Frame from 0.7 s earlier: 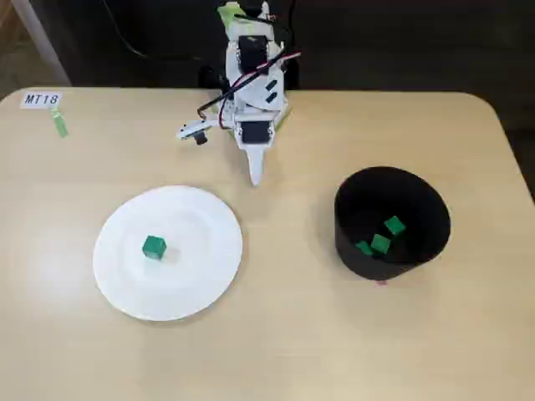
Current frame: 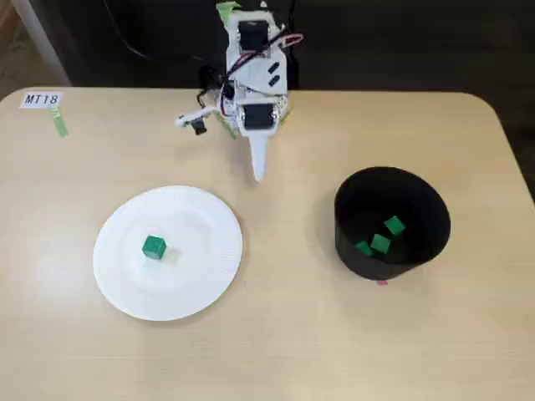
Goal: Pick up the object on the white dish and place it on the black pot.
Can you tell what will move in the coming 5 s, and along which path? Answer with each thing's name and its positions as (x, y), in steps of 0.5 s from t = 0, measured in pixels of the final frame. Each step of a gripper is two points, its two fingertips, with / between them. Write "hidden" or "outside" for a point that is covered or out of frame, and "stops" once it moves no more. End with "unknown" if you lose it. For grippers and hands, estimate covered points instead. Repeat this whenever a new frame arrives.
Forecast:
green cube: (154, 247) (154, 247) (154, 247) (154, 247) (154, 247) (154, 247) (145, 249) (130, 251) (115, 254) (183, 241) (306, 217)
gripper: (258, 178)/(258, 178) (231, 167)/(231, 167) (187, 191)/(187, 191) (158, 216)/(158, 216) (150, 219)/(136, 248) (157, 220)/(137, 266) (160, 232)/(141, 275) (159, 242)/(154, 252) (132, 265)/(124, 274) (142, 181)/(134, 170) (397, 173)/(408, 164)

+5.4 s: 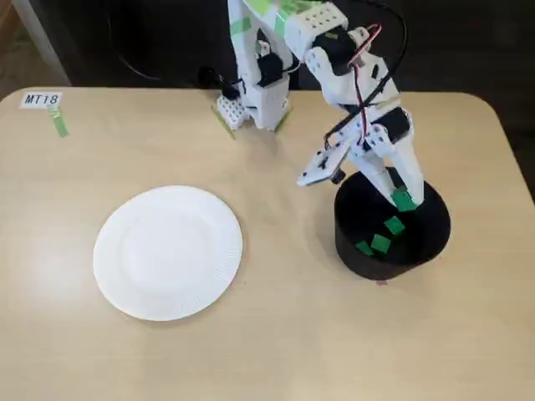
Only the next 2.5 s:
green cube: (405, 199) (397, 209) (398, 216) (397, 255) stops
gripper: (403, 205)/(414, 204) (394, 213)/(405, 214) (395, 214)/(425, 214) (393, 213)/(393, 213) (259, 147)/(259, 147) (257, 179)/(257, 179)

